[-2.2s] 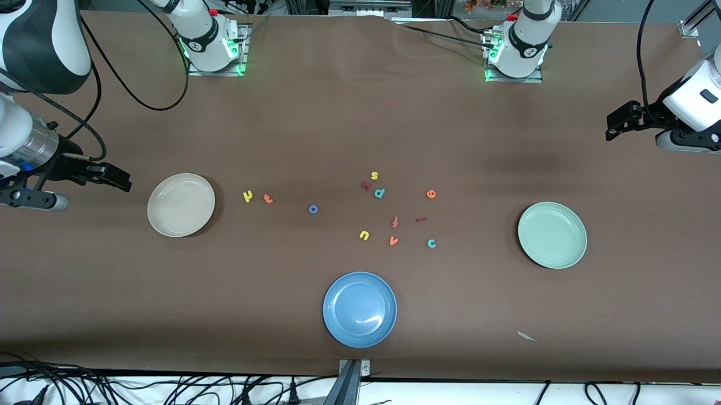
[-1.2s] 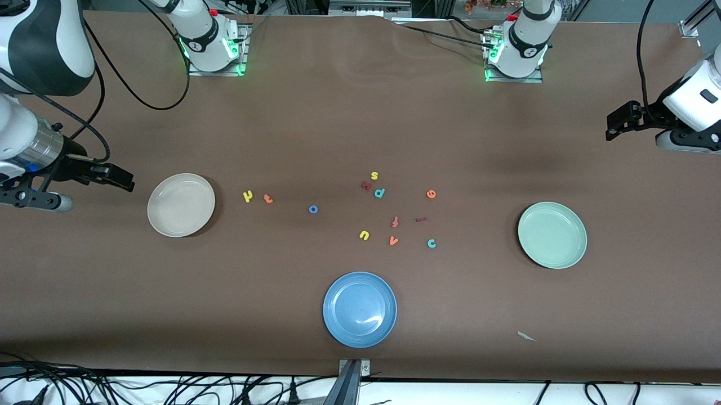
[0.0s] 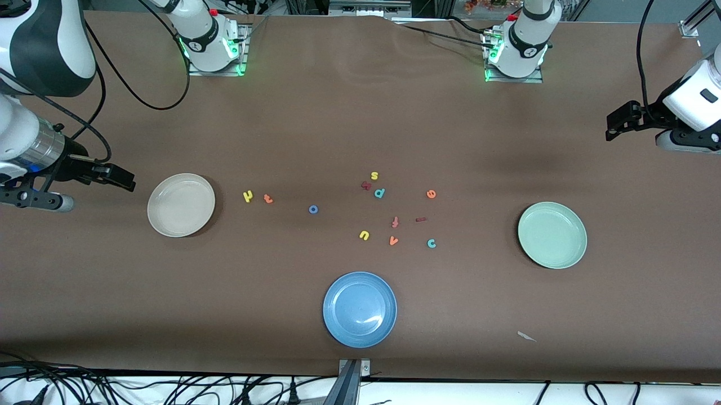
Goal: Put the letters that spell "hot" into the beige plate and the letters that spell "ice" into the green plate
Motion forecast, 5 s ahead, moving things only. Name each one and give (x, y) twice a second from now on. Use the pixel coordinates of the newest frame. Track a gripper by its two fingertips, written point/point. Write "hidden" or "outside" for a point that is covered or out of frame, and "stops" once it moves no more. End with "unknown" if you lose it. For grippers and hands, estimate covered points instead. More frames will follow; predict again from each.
robot's right gripper: (92, 181)/(132, 188) (92, 181)/(132, 188) (92, 182)/(132, 188) (92, 182)/(132, 188) (92, 182)/(132, 188) (92, 182)/(132, 188) (92, 182)/(132, 188) (92, 182)/(132, 188) (92, 182)/(132, 188) (94, 181)/(133, 188) (143, 178)/(178, 188)

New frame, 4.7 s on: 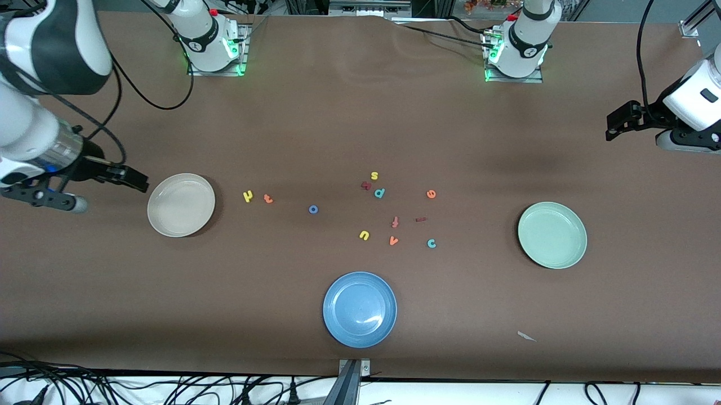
yellow letter h: (248, 196) (248, 196) (248, 196) (248, 196) (248, 196) (248, 196) (248, 196) (248, 196) (246, 197) (240, 197) (193, 198)
robot's left gripper: (608, 138)/(653, 142) (608, 138)/(653, 142) (607, 138)/(652, 142) (605, 140)/(649, 144) (599, 142)/(643, 147) (579, 150)/(621, 156) (562, 155)/(603, 160) (525, 167)/(564, 171) (478, 186)/(514, 188) (451, 190)/(483, 189) (426, 199)/(455, 196)
robot's right gripper: (108, 180)/(146, 188) (165, 178)/(199, 188) (207, 177)/(239, 182) (221, 184)/(250, 181) (231, 191)/(257, 188) (239, 194)/(258, 190) (240, 196)/(259, 192) (241, 197)/(257, 193) (245, 197)/(253, 195) (239, 195)/(247, 194) (191, 195)/(199, 194)

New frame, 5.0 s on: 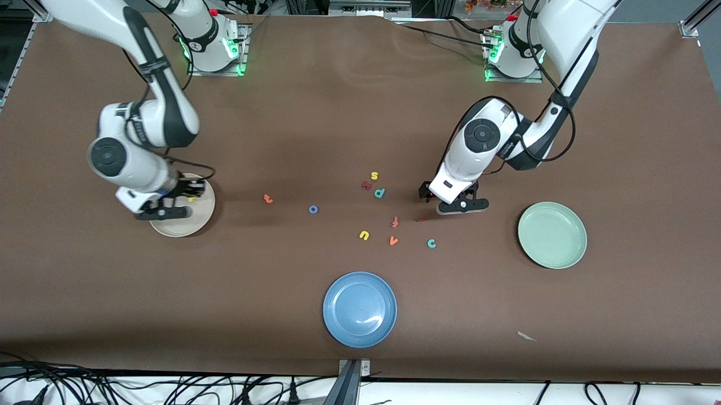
yellow letter h: (190, 198) (162, 201) stops
robot's left gripper: (426, 199)/(455, 196) (420, 198)/(449, 197) (418, 195)/(443, 195) (420, 195)/(437, 195) (420, 195)/(434, 195) (421, 195)/(432, 195) (422, 195)/(430, 195) (427, 198)/(436, 197) (455, 211)/(464, 212) (499, 222)/(509, 224) (543, 225)/(552, 229)
robot's right gripper: (188, 195)/(197, 194) (159, 198)/(167, 198) (156, 202)/(174, 201) (163, 191)/(195, 190) (212, 188)/(243, 183) (243, 198)/(270, 192) (255, 196)/(280, 191) (255, 201)/(278, 196) (261, 201)/(273, 198) (263, 201)/(270, 199) (245, 196)/(252, 195)

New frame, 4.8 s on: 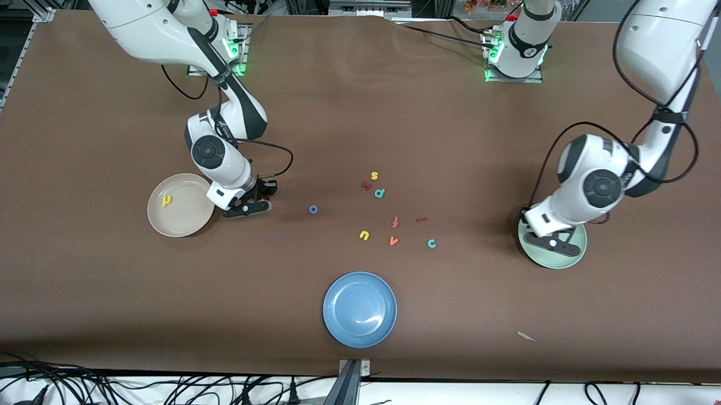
orange letter t: (264, 197) hidden hidden hidden hidden (194, 199) stops
robot's left gripper: (528, 225)/(538, 228) (541, 224)/(560, 232) (506, 223)/(537, 233) (464, 219)/(495, 223) (432, 223)/(463, 221) (421, 221)/(448, 211) (414, 217)/(441, 208) (404, 213)/(432, 208) (406, 218)/(431, 213) (409, 218)/(426, 215) (410, 217)/(423, 215)
robot's right gripper: (260, 198)/(267, 197) (205, 194)/(212, 193) (184, 199)/(192, 198) (177, 197)/(203, 196) (230, 184)/(259, 186) (266, 178)/(293, 187) (283, 183)/(308, 191) (290, 186)/(314, 193) (293, 186)/(317, 193) (287, 188)/(311, 197) (294, 195)/(318, 206)

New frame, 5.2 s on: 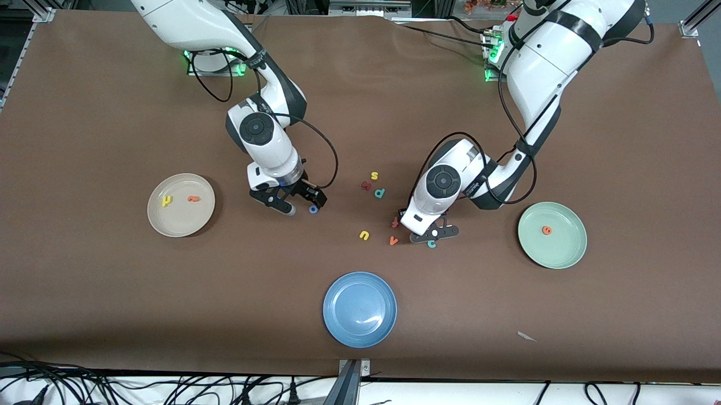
blue letter o: (313, 209) (313, 209) (313, 209) (313, 209) hidden hidden hidden hidden hidden hidden (179, 191)
robot's left gripper: (410, 217)/(422, 215) (411, 217)/(421, 216) (411, 217)/(421, 216) (422, 224)/(432, 223) (443, 228)/(453, 228) (477, 231)/(487, 232) (515, 232)/(526, 235) (536, 228)/(547, 231) (535, 225)/(559, 232) (521, 224)/(552, 232) (482, 221)/(513, 224)
robot's right gripper: (296, 194)/(319, 205) (299, 201)/(323, 213) (298, 202)/(322, 214) (304, 205)/(325, 217) (309, 209)/(320, 215) (310, 210)/(319, 215) (310, 211)/(317, 215) (284, 190)/(292, 194) (214, 175)/(224, 178) (170, 186)/(179, 186) (171, 191)/(180, 191)

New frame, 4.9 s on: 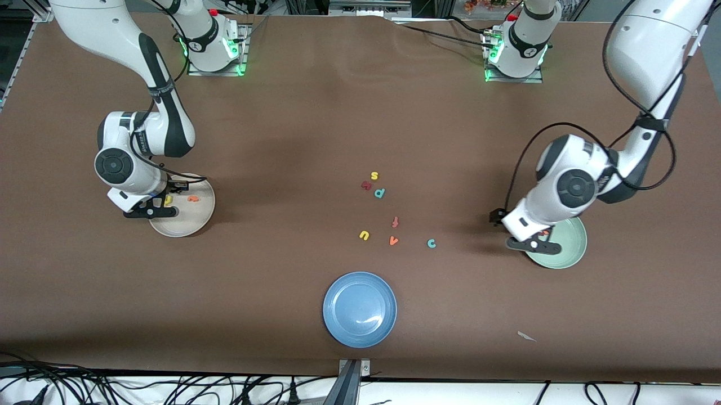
robot's left gripper: (495, 223)/(526, 227) (453, 219)/(483, 219) (425, 225)/(454, 220) (417, 238)/(445, 232) (421, 240)/(441, 235) (422, 244)/(440, 240) (424, 244)/(436, 242) (427, 245)/(434, 243) (458, 249)/(465, 248) (510, 243)/(518, 244) (542, 239)/(551, 242)
robot's right gripper: (169, 191)/(178, 191) (156, 192)/(182, 192) (118, 183)/(152, 185) (83, 173)/(122, 176) (42, 159)/(87, 165) (50, 159)/(94, 168) (55, 167)/(99, 173) (45, 168)/(89, 173) (44, 163)/(88, 169) (30, 165)/(74, 172) (25, 163)/(69, 171)

